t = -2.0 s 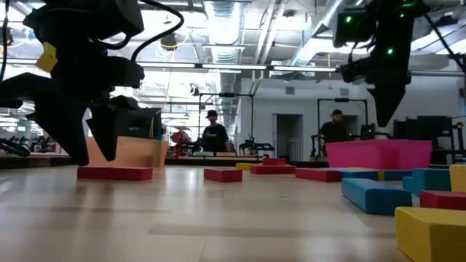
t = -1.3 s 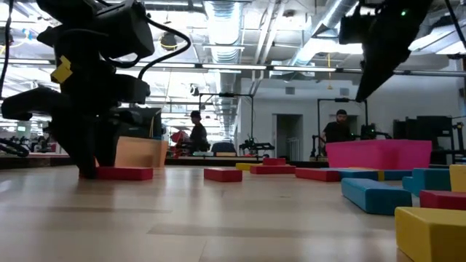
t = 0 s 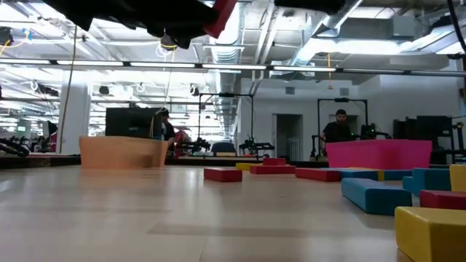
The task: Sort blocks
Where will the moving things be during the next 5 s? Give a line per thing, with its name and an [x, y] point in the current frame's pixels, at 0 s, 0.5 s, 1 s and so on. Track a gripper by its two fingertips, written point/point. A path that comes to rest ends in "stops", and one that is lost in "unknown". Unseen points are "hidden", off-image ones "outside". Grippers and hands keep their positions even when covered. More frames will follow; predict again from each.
red rectangular block: [222, 12] [224, 4] [222, 2] [223, 1] [223, 1] [223, 0] [223, 0] [240, 2] [320, 8] [385, 17] hidden
robot's left gripper: [224, 23]/[220, 17] [227, 13]/[223, 6] [227, 8]/[224, 0] [228, 5]/outside [228, 5]/outside [229, 4]/outside [229, 1]/outside [229, 4]/outside [217, 51]/[203, 38] [197, 84]/[179, 72] [190, 86]/[168, 72]
robot's right gripper: outside/[276, 3] outside outside outside outside outside outside outside outside [461, 0]/[442, 23] outside

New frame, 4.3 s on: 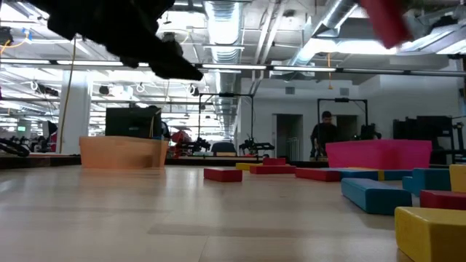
blue rectangular block: [439, 183] [439, 183] [439, 183] [439, 183] [439, 183] [439, 183] [439, 183] [439, 183] [442, 182] [427, 161] [305, 65]
robot's left gripper: [202, 77]/[185, 65] [193, 84]/[173, 70] [185, 87]/[161, 71] [132, 134]/[92, 121] [116, 137]/[68, 122] [134, 116]/[88, 97] [152, 100]/[113, 80] [155, 101]/[118, 82] [156, 100]/[119, 83] [182, 56]/[150, 32] outside
robot's right gripper: outside outside outside outside outside outside outside/[455, 99] outside/[460, 161] outside outside/[463, 172] [323, 80]/[319, 80]

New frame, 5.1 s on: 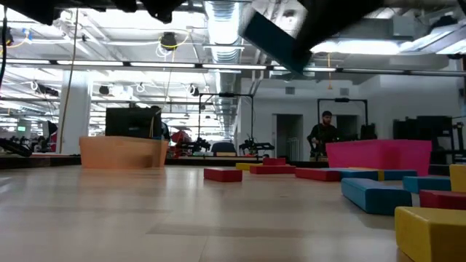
blue rectangular block: [276, 42] hidden hidden hidden hidden hidden [177, 40] [157, 77] [130, 118] hidden hidden
robot's left gripper: outside outside outside outside outside outside outside [163, 76]/[165, 77] [137, 112]/[140, 113] [128, 143]/[130, 145] [127, 142]/[131, 144]
robot's right gripper: [292, 58]/[289, 59] outside outside outside outside outside [241, 22]/[247, 22] [271, 63]/[274, 59] [300, 87]/[300, 81] [304, 82]/[304, 77] [306, 85]/[306, 79]

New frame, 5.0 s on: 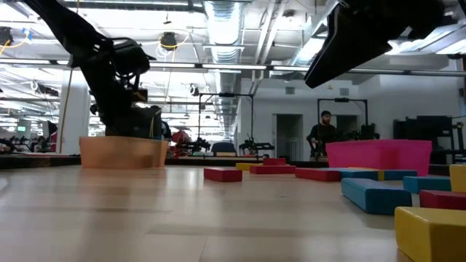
robot's left gripper: [127, 142]/[131, 144] [136, 125]/[141, 126] [149, 119]/[152, 118] [151, 108]/[149, 105] [154, 88]/[147, 81] [149, 99]/[134, 89] [147, 83]/[123, 69] [147, 68]/[120, 52] [165, 49]/[143, 37] [160, 37]/[135, 32] [130, 67]/[100, 61]
robot's right gripper: [306, 85]/[306, 79] [313, 92]/[311, 85] [319, 90]/[315, 84] [324, 53]/[319, 55] [352, 46]/[337, 52] [376, 29]/[353, 41] [421, 52]/[376, 65] [374, 132]/[335, 123] [384, 153]/[338, 138] [330, 120]/[302, 103] [333, 134]/[317, 122]

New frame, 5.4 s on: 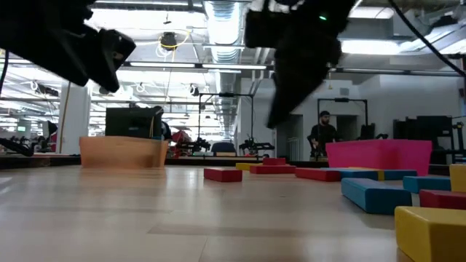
red rectangular block: [223, 175] [223, 175] [230, 175] [239, 176] [256, 177] [269, 178] [269, 178] [264, 179] [245, 159] [203, 50] [188, 19]
robot's left gripper: [116, 90]/[88, 84] [108, 109]/[81, 105] [112, 102]/[85, 97] [118, 93]/[91, 87] [118, 94]/[90, 88] [117, 95]/[90, 89] [119, 92]/[91, 85] [122, 91]/[95, 85] [148, 61]/[123, 55] [161, 19]/[135, 17] outside/[151, 6]
robot's right gripper: [269, 127]/[269, 126] [216, 135]/[225, 136] [217, 155]/[232, 153] [216, 178]/[233, 172] [250, 155]/[252, 147] [266, 143]/[272, 139] [269, 181]/[280, 170] [269, 187]/[277, 179] [254, 163]/[257, 159] [214, 47]/[218, 57] [198, 8]/[202, 26]

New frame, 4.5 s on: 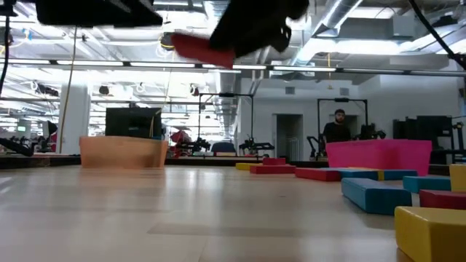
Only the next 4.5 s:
red rectangular block: [203, 50] [188, 19] [184, 14] [194, 9] [204, 5] [214, 0] [221, 0] [221, 0] [294, 12] hidden
robot's left gripper: [161, 19]/[135, 17] outside/[151, 6] outside/[184, 9] outside outside outside outside outside outside [204, 44]/[191, 35]
robot's right gripper: [214, 47]/[218, 57] [198, 8]/[202, 26] [192, 2]/[197, 21] [193, 1]/[197, 21] outside/[236, 6] outside/[238, 4] outside outside [307, 14]/[305, 18] outside

